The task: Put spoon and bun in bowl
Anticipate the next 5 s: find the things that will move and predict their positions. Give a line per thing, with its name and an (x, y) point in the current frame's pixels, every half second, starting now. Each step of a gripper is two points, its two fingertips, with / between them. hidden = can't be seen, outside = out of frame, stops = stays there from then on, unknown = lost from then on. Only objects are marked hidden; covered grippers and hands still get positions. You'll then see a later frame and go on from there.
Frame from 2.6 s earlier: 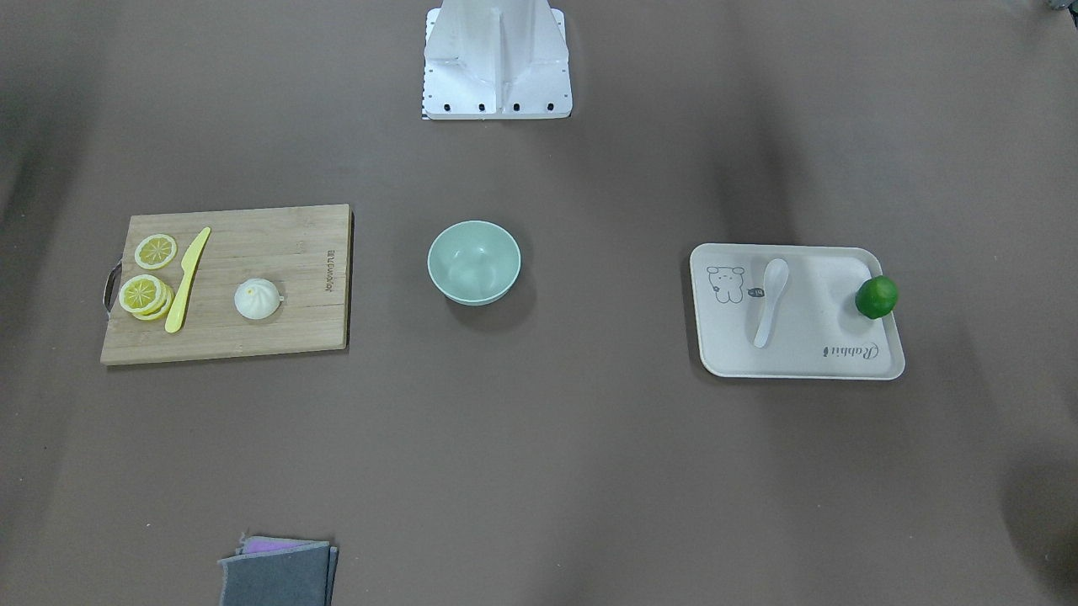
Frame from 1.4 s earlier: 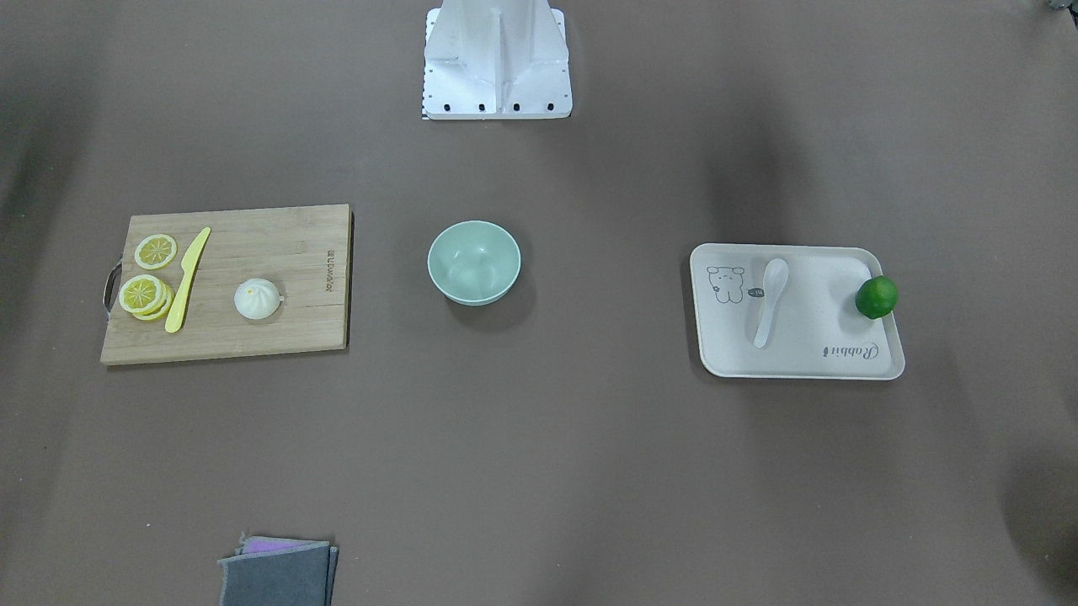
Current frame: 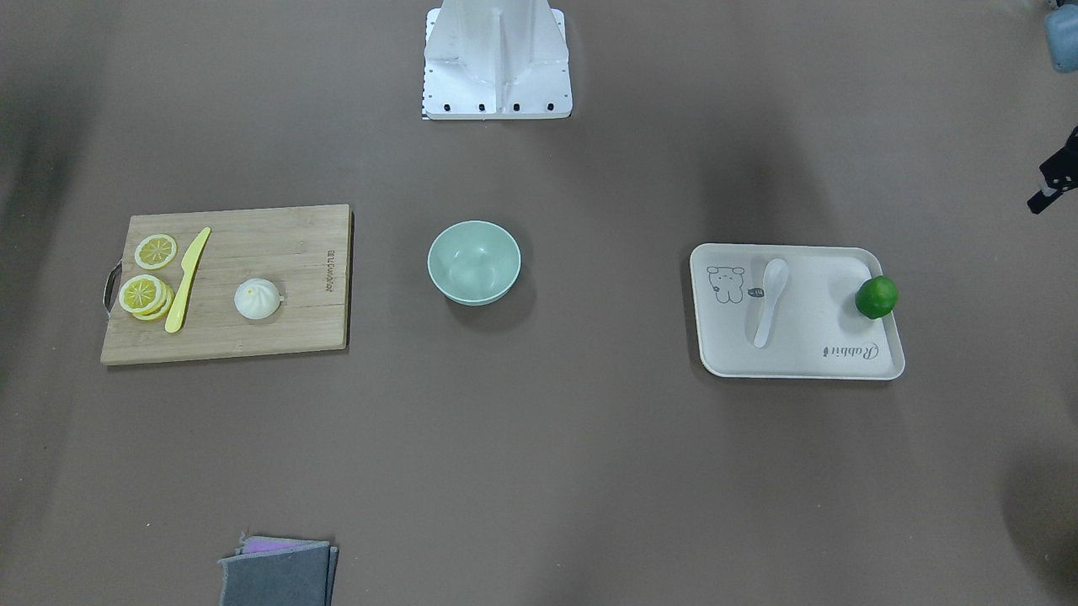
white spoon: (770, 300) (770, 300) (770, 300) (770, 300) (770, 300) (759, 298) (732, 293) (706, 289) (615, 270) (534, 265) (480, 269)
robot's left gripper: outside/(1036, 209) (977, 259)/(920, 242) (854, 301)/(804, 285) (796, 318)/(756, 305) (787, 317)/(752, 305) (781, 317)/(755, 308) (768, 315)/(758, 311) (721, 304)/(711, 300) (617, 282)/(607, 279) (531, 275)/(520, 272) (479, 276)/(468, 274)
robot's right gripper: outside outside outside (20, 266)/outside (29, 267)/outside (29, 265)/outside (32, 264)/outside (98, 269)/(36, 290) (215, 269)/(155, 285) (267, 269)/(209, 284) (276, 272)/(225, 285)

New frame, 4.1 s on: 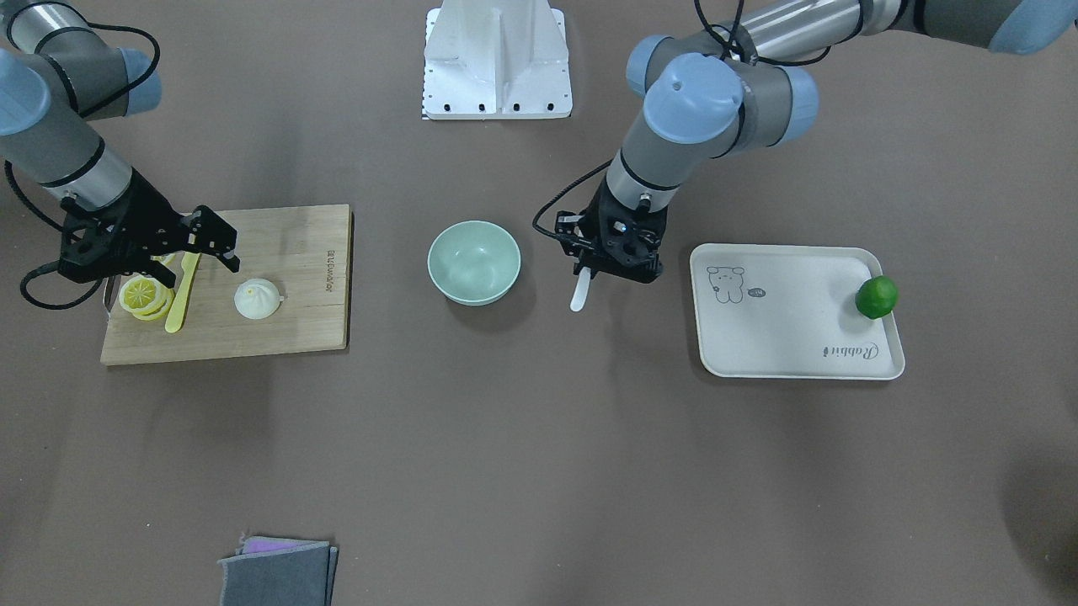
white spoon: (586, 264) (513, 265) (478, 271) (472, 280) stops
white bun: (256, 298) (256, 298) (257, 297) (257, 297) (291, 294) (349, 291) (420, 279) (490, 264) stops
robot's left gripper: (590, 278)/(579, 275) (510, 275)/(498, 273) (474, 277)/(463, 275) (472, 281)/(450, 277) (501, 275)/(442, 265) (610, 263)/(549, 246) (715, 270)/(654, 248) (736, 277)/(674, 254) (769, 283)/(706, 265) (905, 285)/(835, 269) outside/(1019, 215)
robot's right gripper: (236, 269)/(177, 284) (272, 269)/(215, 284) (276, 273)/(229, 285) (267, 279)/(250, 283) (269, 279)/(265, 280) (322, 280)/(318, 281) (439, 251)/(436, 252) (481, 233)/(462, 241) (461, 221)/(403, 244) (297, 251)/(233, 272) (41, 260)/outside

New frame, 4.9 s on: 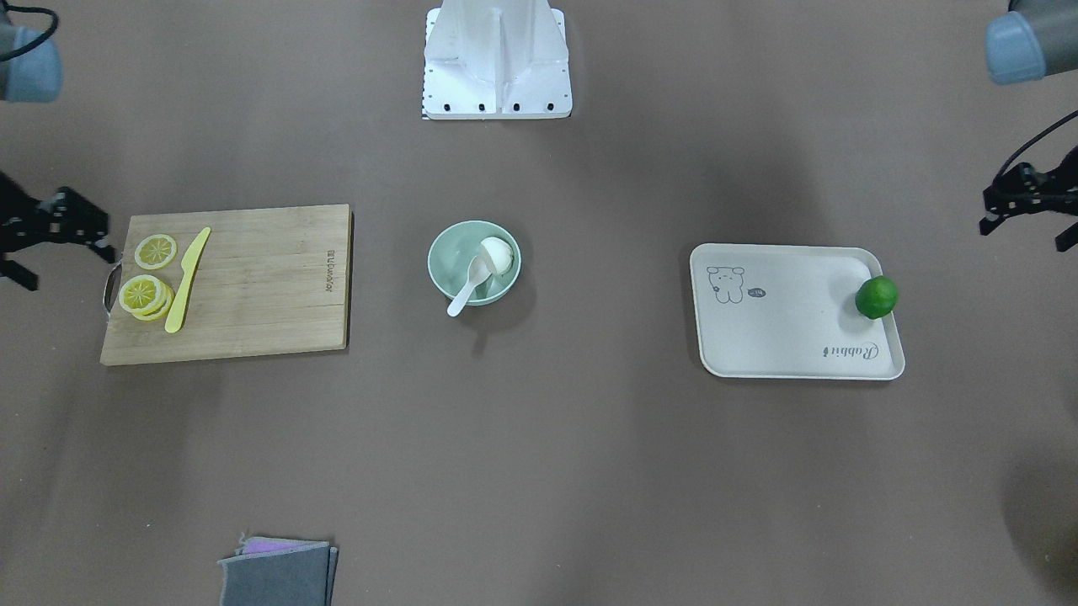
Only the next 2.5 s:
robot's left gripper: (1054, 247)/(983, 232) outside/(1065, 201) outside/(1076, 194) outside stops
robot's right gripper: (114, 260)/(43, 285) outside outside outside stops

